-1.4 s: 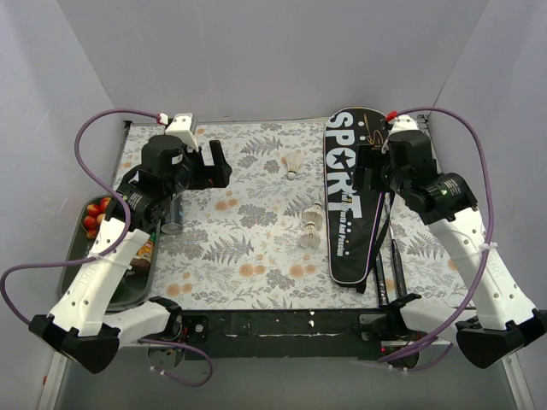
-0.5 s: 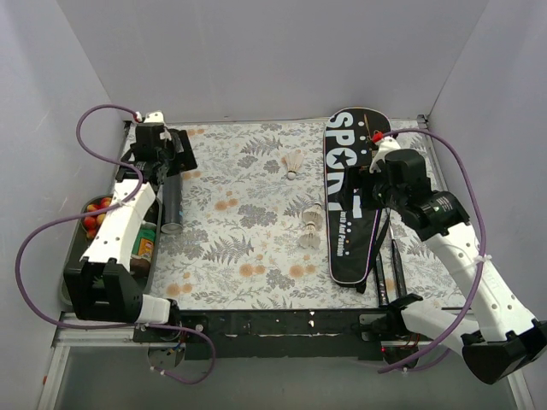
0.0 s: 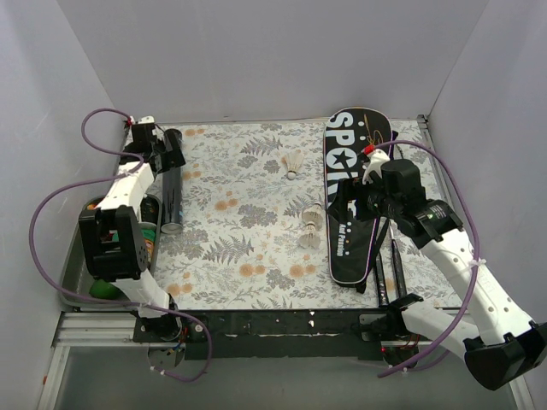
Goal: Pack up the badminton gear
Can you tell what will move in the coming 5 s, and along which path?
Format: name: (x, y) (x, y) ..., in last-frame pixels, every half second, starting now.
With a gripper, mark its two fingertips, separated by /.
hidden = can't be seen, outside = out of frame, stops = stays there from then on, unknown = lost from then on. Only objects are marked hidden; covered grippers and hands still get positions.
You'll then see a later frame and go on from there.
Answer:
black shuttlecock tube: (173, 181) (173, 181) (173, 181) (173, 181) (198, 202) (224, 224) (246, 247) (248, 263) stops
clear round tube lid: (172, 229) (172, 229) (172, 229) (172, 229) (215, 219) (259, 209) (297, 205) (305, 231) stops
robot's left gripper: (150, 170)/(179, 161) (152, 151)/(181, 146) (159, 167)/(186, 164) (168, 165)/(185, 163) (197, 164)/(215, 167) (238, 172)/(253, 185) (263, 228)/(271, 248) (267, 247)/(271, 270) stops
robot's right gripper: (328, 209)/(353, 204) (326, 215)/(350, 208) (323, 219)/(347, 212) (320, 224)/(343, 217) (323, 227)/(347, 220) (329, 230)/(349, 217) (325, 243)/(339, 226) (318, 240)/(326, 222) (307, 233)/(311, 218) (294, 244)/(298, 233) (296, 236)/(296, 236)

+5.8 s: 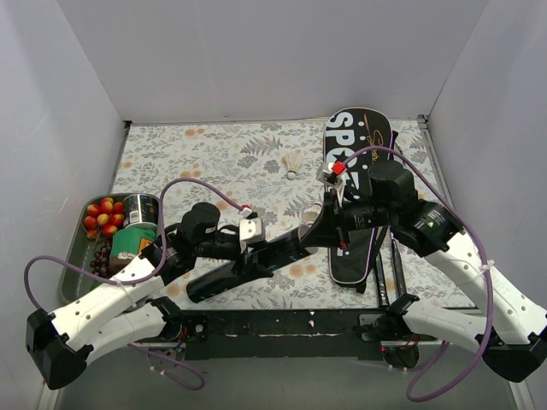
clear round tube lid: (309, 238) (306, 235) hidden hidden hidden (349, 231) hidden hidden (314, 276) stops
robot's left gripper: (271, 249)/(273, 273) (271, 248)/(273, 272) (269, 249)/(272, 273) (267, 251)/(270, 274) (267, 251)/(270, 275) (264, 250)/(268, 274) (262, 249)/(267, 273) stops
robot's right gripper: (299, 243)/(299, 243) (306, 243)/(306, 243) (311, 219)/(311, 219) (359, 191)/(359, 191) (406, 211)/(406, 211) (340, 225)/(340, 225) (315, 267)/(315, 267) (306, 275)/(306, 275) (296, 278)/(309, 273) (305, 253)/(319, 246) (318, 244)/(334, 231)

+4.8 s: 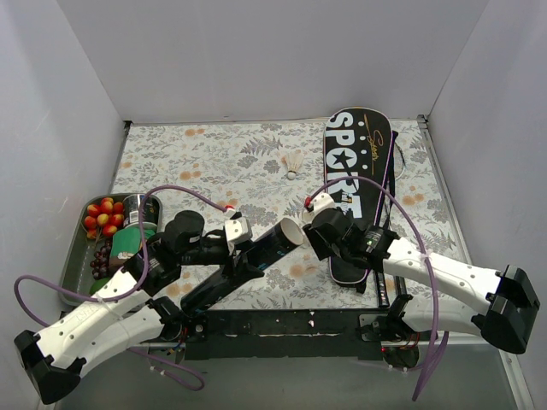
black shuttlecock tube: (243, 266) (242, 266) (242, 266) (241, 266) (240, 267) (239, 267) (238, 266) (235, 266) (231, 267) stops
white shuttlecock: (309, 237) hidden hidden hidden hidden hidden (313, 226) (311, 235) (301, 243) (284, 245) (278, 246)
robot's left gripper: (259, 250)/(265, 273) (259, 250)/(264, 273) (258, 250)/(263, 274) (258, 251)/(263, 275) (258, 251)/(263, 275) (256, 252)/(261, 276) (255, 251)/(260, 275) (253, 251)/(258, 276) (250, 250)/(255, 276) (247, 253)/(252, 279) (246, 255)/(250, 281)
robot's right gripper: (317, 244)/(334, 234) (310, 242)/(322, 228) (308, 245)/(317, 233) (310, 234)/(312, 231) (313, 233)/(313, 233) (315, 223)/(315, 223) (324, 223)/(324, 223) (321, 229)/(321, 229) (310, 246)/(310, 246) (292, 239)/(292, 239) (279, 240)/(279, 240)

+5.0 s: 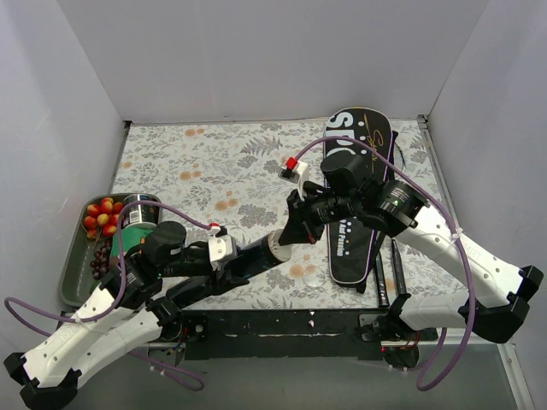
white shuttlecock: hidden hidden hidden hidden hidden (313, 214) hidden hidden hidden (305, 187) (304, 204)
robot's right gripper: (278, 240)/(278, 240) (271, 250)/(271, 250) (267, 253)/(267, 253) (272, 252)/(277, 246) (305, 235)/(317, 227) (324, 232)/(340, 221) (312, 218)/(325, 206) (311, 212)/(318, 204) (317, 203)/(317, 203) (313, 181)/(313, 181) (310, 197)/(310, 197)

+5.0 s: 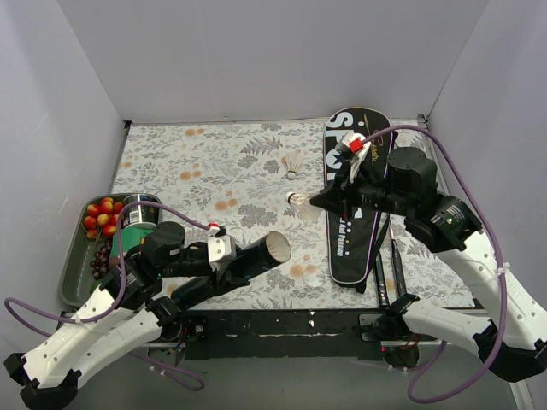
white shuttlecock: (303, 205) (303, 241) (294, 246) (283, 250) hidden hidden (273, 247) stops
robot's right gripper: (310, 198)/(310, 198) (310, 233)/(310, 233) (302, 240)/(302, 240) (279, 251)/(279, 251) (264, 259)/(264, 259) (262, 259)/(268, 251) (302, 199)/(318, 189) (296, 176)/(313, 168) (289, 153)/(305, 144) (287, 152)/(301, 144) (283, 161)/(295, 154)

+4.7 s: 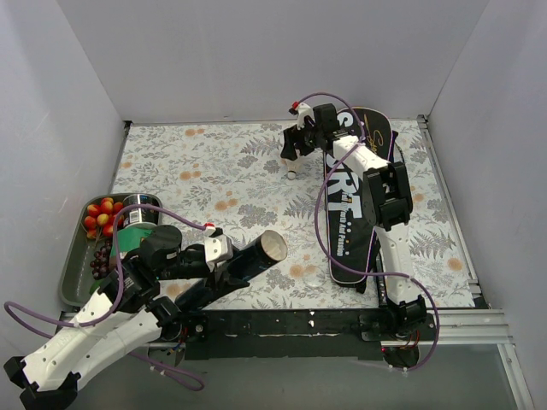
white shuttlecock: (293, 165) (294, 171) (300, 178) (304, 184) (308, 186) (311, 188) (306, 202) (294, 218) (286, 227) (283, 228) hidden
robot's left gripper: (246, 257)/(251, 283) (245, 257)/(250, 284) (245, 259)/(249, 285) (246, 260)/(249, 287) (245, 260)/(249, 287) (247, 255)/(252, 281) (246, 250)/(253, 274) (247, 250)/(254, 273) (247, 246)/(254, 271) (249, 247)/(256, 271) (245, 255)/(250, 280)
robot's right gripper: (282, 155)/(295, 148) (287, 173)/(297, 167) (295, 182)/(302, 177) (297, 185)/(301, 183) (301, 186)/(301, 186) (300, 176)/(300, 176) (310, 216)/(310, 216) (298, 233)/(298, 233) (281, 236)/(281, 236) (274, 243)/(274, 243) (257, 257)/(257, 254)

